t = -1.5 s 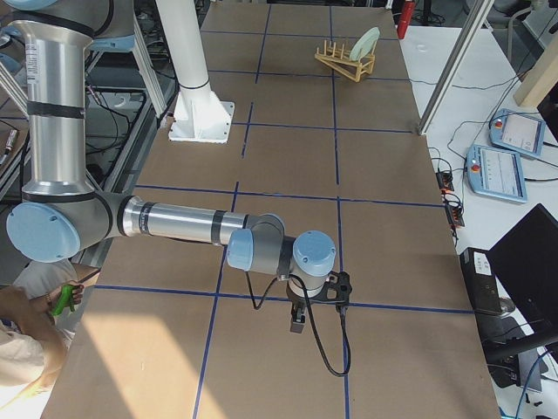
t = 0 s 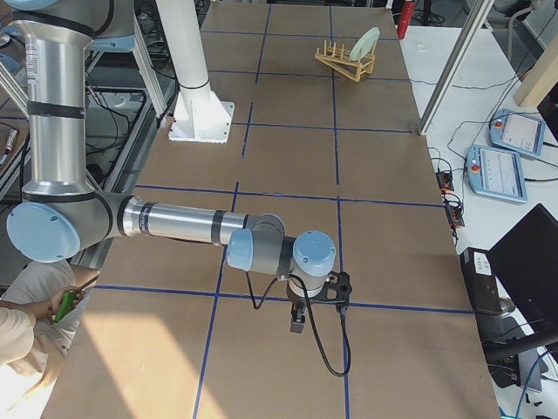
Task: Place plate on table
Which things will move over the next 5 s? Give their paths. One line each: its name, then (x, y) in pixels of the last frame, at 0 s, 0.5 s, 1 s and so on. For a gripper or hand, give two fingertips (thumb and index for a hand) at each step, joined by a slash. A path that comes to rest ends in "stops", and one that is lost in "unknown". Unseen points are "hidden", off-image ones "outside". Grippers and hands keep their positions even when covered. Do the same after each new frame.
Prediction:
pale green plate: (364, 44) (364, 44) (364, 44) (364, 44) (365, 42) (369, 29) (372, 16) (349, 39) (325, 63) (306, 82) (300, 89)
right gripper: outside outside (364, 14)/(381, 6) (367, 29)/(381, 24) (371, 31)/(378, 30) outside outside outside outside (318, 87)/(322, 87) (311, 96)/(315, 97)
human hand: (74, 289)/(83, 294) (70, 294)/(79, 298) (67, 299)/(75, 302) stops

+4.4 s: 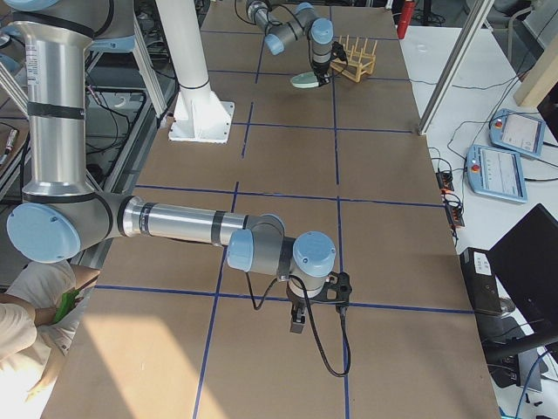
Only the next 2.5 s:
pale green plate: (308, 80) (301, 87) (297, 92) stops
right gripper: (320, 85)/(323, 84) (313, 93)/(317, 94) (316, 86)/(320, 86) (337, 50)/(337, 46) outside outside

